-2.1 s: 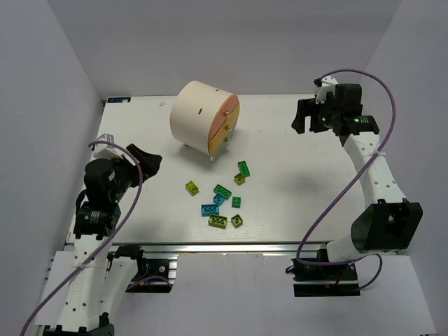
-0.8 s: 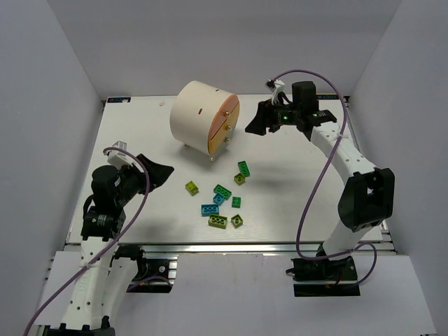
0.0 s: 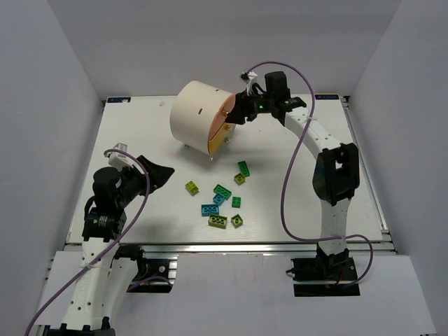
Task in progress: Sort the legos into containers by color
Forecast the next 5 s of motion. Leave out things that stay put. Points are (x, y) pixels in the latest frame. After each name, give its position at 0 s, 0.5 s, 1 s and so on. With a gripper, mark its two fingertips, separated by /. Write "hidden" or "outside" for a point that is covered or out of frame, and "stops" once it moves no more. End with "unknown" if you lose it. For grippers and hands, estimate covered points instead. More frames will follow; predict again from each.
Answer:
orange drawer: (215, 113) (214, 112) (221, 116) (229, 121) stops
medium lime brick: (192, 188) (192, 188) (192, 188) (192, 188) (192, 188) (192, 188) (194, 181) (206, 137) (221, 128) (232, 123) (232, 123)
robot's left gripper: (160, 175)/(172, 169) (160, 176)/(173, 169) (167, 180)/(178, 171) (171, 189)/(184, 177) (181, 189)/(194, 182) (185, 190)/(200, 184) (188, 190)/(196, 187) (204, 135)/(213, 134) (224, 113)/(233, 113) (219, 108)/(232, 109) (174, 154)/(189, 151)
robot's right gripper: (226, 120)/(232, 115) (223, 117)/(227, 114) (230, 120)/(233, 118) (240, 130)/(247, 124) (246, 146)/(254, 136) (254, 162)/(263, 149) (258, 170)/(265, 156) (261, 203)/(260, 192) (256, 215)/(254, 199) (252, 220)/(248, 200) (245, 232)/(239, 212)

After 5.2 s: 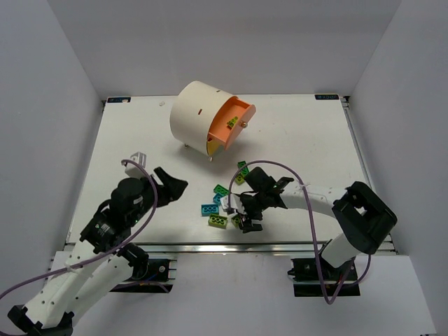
small lime brick: (237, 220) (231, 197) (222, 162) (218, 128) (222, 118) (221, 132) (219, 134) (219, 134) (219, 134) (219, 134) hidden
long lime brick: (218, 221) (218, 221) (218, 222) (218, 222) (218, 222) (221, 221) (224, 220) (226, 219) (224, 206) (221, 190) (216, 142)
robot's left gripper: (172, 186)/(186, 182) (183, 217)/(196, 210) (197, 225)/(210, 220) (205, 228)/(219, 224) (207, 226)/(221, 219) (212, 223)/(226, 215) (213, 220)/(230, 212) (216, 216)/(230, 210) (218, 216)/(226, 214) (215, 181)/(224, 180) (206, 106)/(217, 104)
robot's right gripper: (242, 232)/(236, 212) (236, 223)/(233, 215) (223, 187)/(222, 177) (211, 126)/(216, 118) (222, 110)/(227, 102) (220, 117)/(231, 101) (232, 127)/(243, 108) (238, 136)/(249, 117) (244, 138)/(255, 120) (265, 139)/(266, 139) (260, 170)/(269, 161)

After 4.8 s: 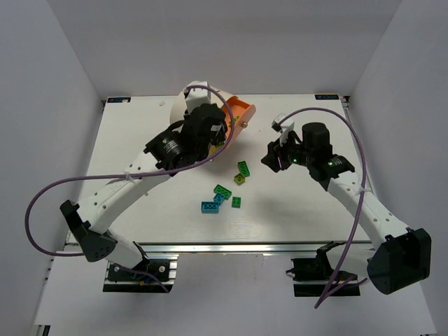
long lime brick: (216, 142) hidden hidden hidden (225, 119) (225, 119) (225, 119) (225, 119) (225, 119) (228, 115) (228, 114)
small lime brick: (239, 178) (239, 178) (239, 178) (239, 178) hidden (239, 178) hidden (243, 150) (226, 111) (225, 125) (225, 125)
robot's left gripper: (208, 127)/(219, 125) (214, 95)/(224, 94) (217, 96)/(232, 96) (213, 103)/(230, 102) (167, 144)/(189, 137) (162, 172)/(182, 162) (169, 181)/(188, 172) (179, 206)/(198, 197) (184, 214)/(202, 204) (190, 214)/(208, 205) (191, 217)/(208, 208)
robot's right gripper: (261, 160)/(269, 153) (259, 179)/(270, 168) (254, 183)/(264, 171) (241, 185)/(250, 176) (238, 190)/(248, 181) (236, 181)/(244, 176) (248, 187)/(253, 182) (235, 141)/(240, 133) (221, 115)/(228, 106) (235, 107)/(235, 106) (250, 122)/(250, 122)

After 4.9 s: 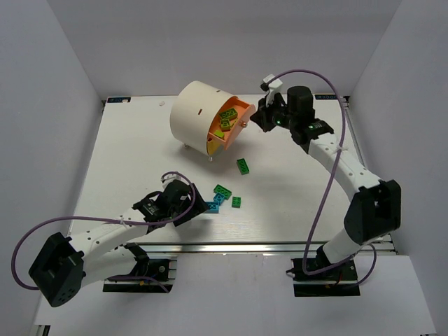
orange drawer: (231, 122) (227, 120) (219, 116) (214, 115) (214, 115) (215, 115) (216, 116) stops
yellow drawer: (217, 126) (217, 126) (216, 127) (216, 128) (216, 128) (219, 130) (224, 132) (228, 135) stops
long lime brick: (228, 114) (225, 114) (219, 114) hidden hidden hidden hidden hidden hidden hidden hidden
small lime brick: (225, 125) (222, 124) (216, 123) hidden hidden hidden hidden hidden hidden hidden hidden
robot's left gripper: (191, 216)/(208, 208) (191, 216)/(208, 207) (190, 217)/(207, 208) (190, 218)/(207, 209) (190, 218)/(207, 209) (190, 217)/(208, 209) (195, 214)/(213, 206) (198, 204)/(217, 200) (199, 205)/(219, 205) (200, 203)/(218, 204) (202, 177)/(222, 174)
robot's right gripper: (251, 117)/(251, 117) (243, 120)/(243, 120) (228, 120)/(229, 119) (225, 124)/(229, 121) (224, 132)/(230, 127) (225, 133)/(228, 131) (232, 139)/(234, 137) (237, 149)/(244, 143) (240, 150)/(247, 143) (245, 150)/(252, 144) (248, 150)/(255, 143)

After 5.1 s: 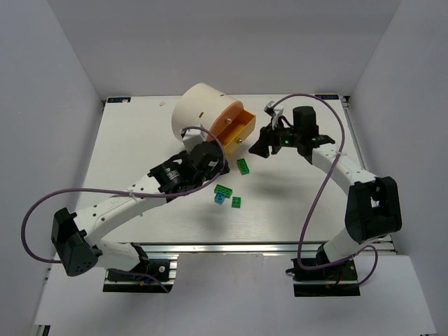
robot's left gripper: (206, 167)/(225, 162) (222, 148)/(237, 135) (223, 140)/(234, 124) (219, 142)/(229, 126) (219, 142)/(229, 125) (219, 142)/(229, 123) (227, 131)/(228, 130) (194, 155)/(206, 144) (165, 205)/(176, 194) (164, 208)/(176, 197) (162, 210)/(173, 198)
robot's right gripper: (249, 150)/(256, 143) (256, 149)/(263, 143) (259, 151)/(267, 145) (261, 150)/(268, 144) (261, 150)/(269, 144) (261, 152)/(268, 146) (258, 163)/(261, 154) (240, 210)/(237, 193) (225, 208)/(227, 191) (217, 205)/(220, 192) (218, 200)/(220, 192)

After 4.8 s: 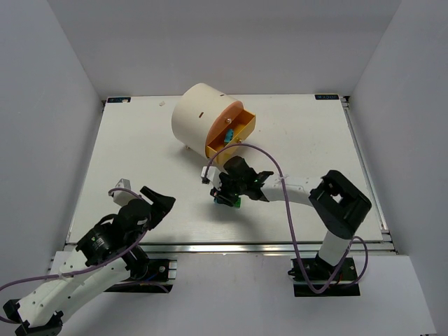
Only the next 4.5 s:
yellow drawer: (229, 136) (229, 136) (229, 136) (229, 136) (229, 136) (229, 136) (222, 132) (217, 129) stops
small blue brick: (218, 199) (220, 188) (227, 138) (219, 140) (220, 146) (220, 146) hidden hidden hidden hidden
robot's left gripper: (162, 210)/(173, 198) (162, 210)/(173, 198) (169, 206)/(180, 195) (173, 204)/(185, 193) (176, 204)/(187, 194) (177, 204)/(189, 193) stops
robot's right gripper: (218, 201)/(220, 194) (220, 191)/(221, 183) (225, 142)/(230, 135) (215, 146)/(223, 135) (233, 134)/(233, 134) (239, 150)/(239, 150) (227, 139)/(227, 139) (223, 136)/(223, 136) (230, 147)/(236, 144) (223, 146)/(230, 144)

